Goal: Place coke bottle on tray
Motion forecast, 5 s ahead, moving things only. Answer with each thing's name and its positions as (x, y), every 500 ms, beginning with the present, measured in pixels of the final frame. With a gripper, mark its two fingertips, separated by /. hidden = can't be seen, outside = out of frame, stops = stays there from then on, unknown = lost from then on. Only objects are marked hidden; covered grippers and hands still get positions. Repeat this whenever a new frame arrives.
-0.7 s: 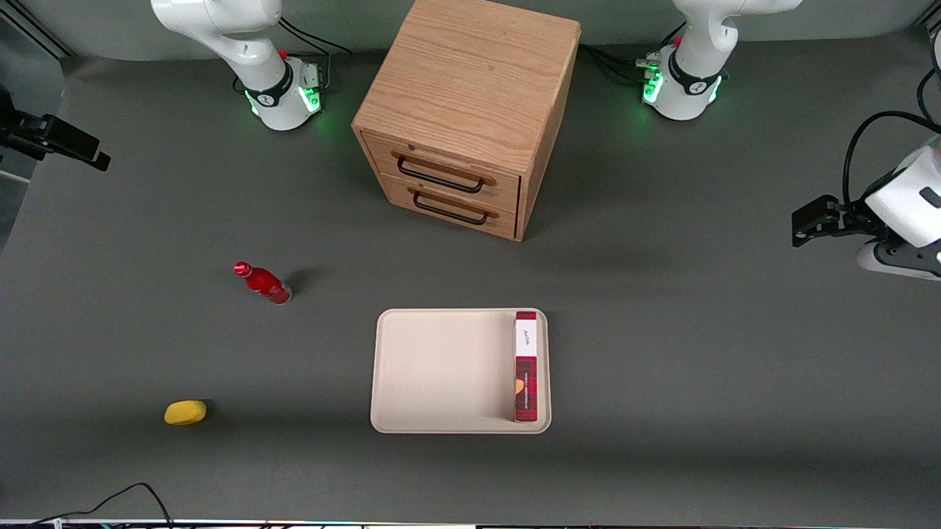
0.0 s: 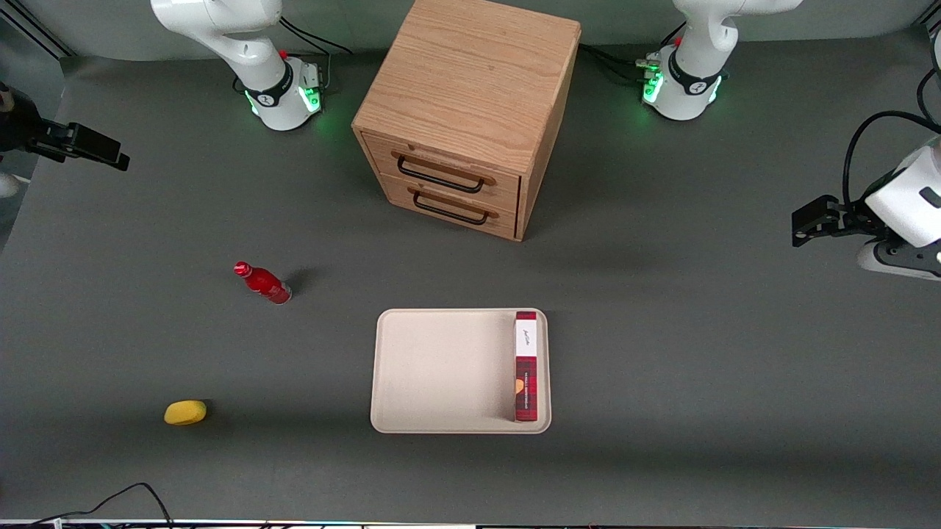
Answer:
red coke bottle: (265, 284) (265, 284) (265, 284) (265, 284) (265, 284) (265, 284) (250, 281) (212, 267) (244, 285) (365, 361) (377, 373)
gripper: (69, 157)/(126, 165) (114, 203)/(165, 209) (178, 265)/(220, 272) (213, 270)/(251, 279) (224, 271)/(261, 279) (239, 272)/(260, 276) (236, 272)/(250, 275) (159, 245)/(177, 247) (217, 265)/(236, 270) (344, 346)/(358, 356) (371, 371)/(382, 382)

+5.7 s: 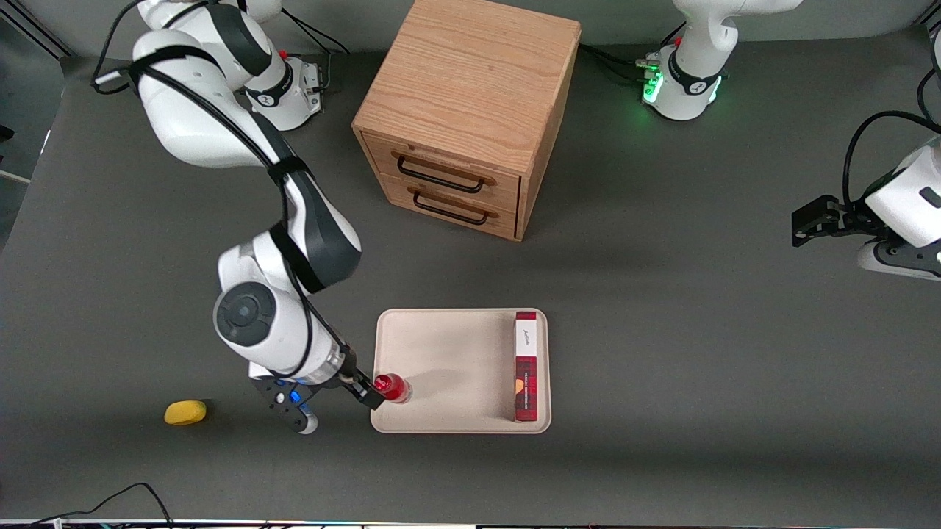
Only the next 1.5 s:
gripper: (346, 365)/(378, 396) (213, 271)/(267, 288) (58, 195)/(119, 200) (115, 190)/(165, 194)

